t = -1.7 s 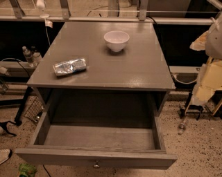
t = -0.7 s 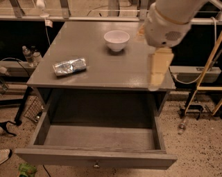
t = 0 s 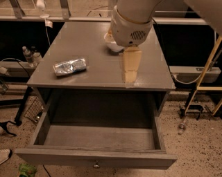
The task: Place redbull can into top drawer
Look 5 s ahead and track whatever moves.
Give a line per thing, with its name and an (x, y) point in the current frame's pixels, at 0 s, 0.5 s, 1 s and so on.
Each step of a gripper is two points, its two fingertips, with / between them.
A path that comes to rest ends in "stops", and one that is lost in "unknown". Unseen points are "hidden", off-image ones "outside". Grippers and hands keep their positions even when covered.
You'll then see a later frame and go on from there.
silver Red Bull can: (70, 67) (70, 67) (70, 67) (70, 67) (70, 67) (70, 67) (70, 67) (69, 67) (78, 68) (91, 70) (104, 73)
robot gripper: (129, 86)/(106, 41) (127, 82)/(105, 38) (118, 77)/(99, 37) (106, 72)/(89, 39) (96, 72)/(78, 42) (88, 73)/(69, 47) (82, 73)/(68, 53) (77, 71)/(70, 58) (85, 72)/(80, 60) (98, 76)/(94, 63) (111, 79)/(108, 65)

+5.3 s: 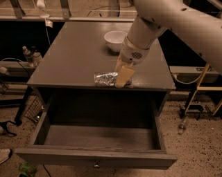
silver Red Bull can: (113, 79) (119, 90) (120, 98) (118, 105) (116, 112) (114, 119) (112, 126) (112, 127) (113, 128) (114, 129) (116, 129)
robot gripper: (119, 86)/(116, 72) (125, 98)/(123, 82) (126, 106)/(124, 90) (123, 113)/(122, 97) (121, 120)/(119, 105) (118, 127)/(116, 112) (116, 134)/(114, 119) (115, 134)/(113, 117) (115, 135)/(113, 115) (116, 138)/(113, 111) (118, 145)/(114, 105)

